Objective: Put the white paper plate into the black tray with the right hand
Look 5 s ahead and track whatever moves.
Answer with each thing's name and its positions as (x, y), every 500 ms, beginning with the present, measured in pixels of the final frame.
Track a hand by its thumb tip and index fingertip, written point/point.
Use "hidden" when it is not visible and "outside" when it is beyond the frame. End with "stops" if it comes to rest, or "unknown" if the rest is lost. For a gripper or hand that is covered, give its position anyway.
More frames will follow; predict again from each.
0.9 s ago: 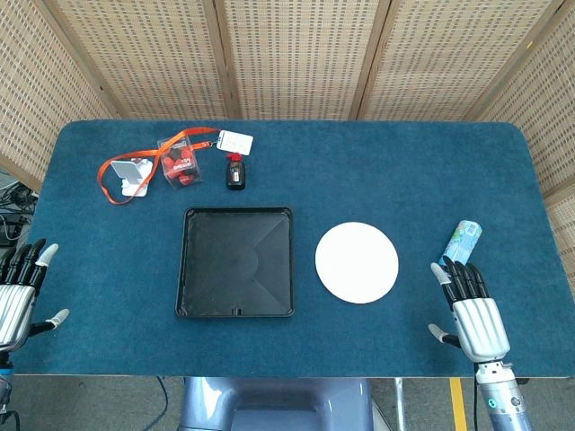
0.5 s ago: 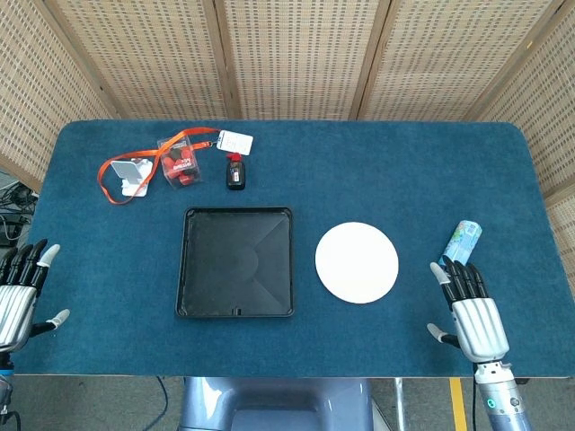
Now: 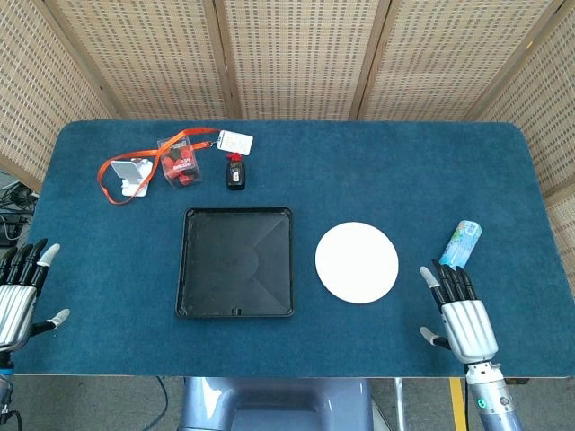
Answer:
white paper plate: (357, 262) (357, 262) (357, 262) (357, 262) (356, 262) (355, 261) (354, 258) (354, 254) (357, 250) (341, 236) (310, 232)
right robot hand: (421, 329)/(421, 268) (386, 322)/(384, 272) (374, 311)/(372, 263) (371, 304)/(370, 260) (370, 300)/(368, 259) (369, 298)/(366, 262) (368, 293)/(366, 271) (366, 289)/(367, 277) (365, 284)/(367, 274) (351, 270)/(354, 262) (322, 267)/(325, 258)

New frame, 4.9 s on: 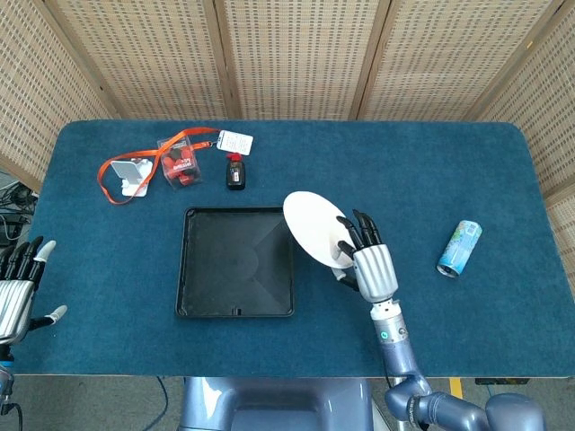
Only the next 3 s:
white paper plate: (321, 230) (280, 236) (245, 242) (235, 247) (243, 253) (247, 256) (248, 257)
left robot hand: (66, 307)/(55, 242) (60, 306)/(47, 240) (55, 304)/(40, 239) (52, 304)/(36, 238) (52, 306)/(37, 240) (57, 308)/(45, 242) (61, 309)/(50, 243)
right robot hand: (332, 266)/(335, 257) (295, 270)/(296, 261) (263, 275)/(263, 265) (250, 280)/(249, 265) (254, 284)/(248, 242) (281, 288)/(280, 241) (341, 294)/(339, 240)

